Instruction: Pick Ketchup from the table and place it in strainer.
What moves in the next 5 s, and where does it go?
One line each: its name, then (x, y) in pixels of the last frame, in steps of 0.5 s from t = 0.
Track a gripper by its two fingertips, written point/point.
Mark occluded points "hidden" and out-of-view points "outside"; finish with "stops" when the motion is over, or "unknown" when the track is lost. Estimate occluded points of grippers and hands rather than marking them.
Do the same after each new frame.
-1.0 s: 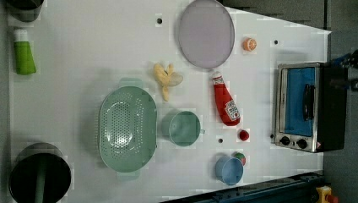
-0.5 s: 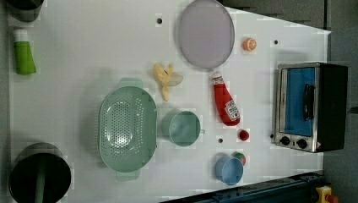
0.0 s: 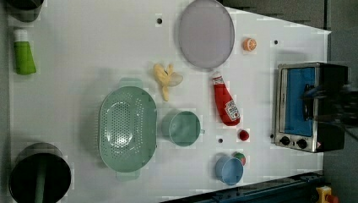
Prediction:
red ketchup bottle: (225, 101) (225, 101) (225, 101) (225, 101) (226, 101) (233, 100) (266, 98) (263, 99) (230, 102) (197, 107) (159, 120)
black two-finger gripper: (302, 96)/(313, 118) (252, 104)/(271, 110) (240, 107)/(256, 110) (228, 109)/(240, 110) (219, 114)/(229, 113) (223, 113)/(233, 113) (254, 114)/(264, 115) (248, 118)/(259, 119) (215, 122)/(225, 126) (180, 128)/(191, 133) (143, 139)/(155, 140)

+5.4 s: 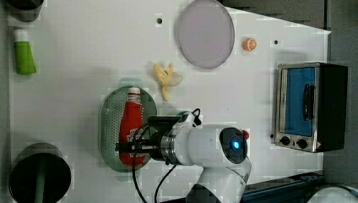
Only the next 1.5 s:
red ketchup bottle: (132, 130) (129, 131) (127, 133) (125, 134)
black two-finger gripper: (116, 147)/(129, 146) (161, 125)/(177, 132) (206, 103)/(225, 119) (246, 84)/(267, 107)

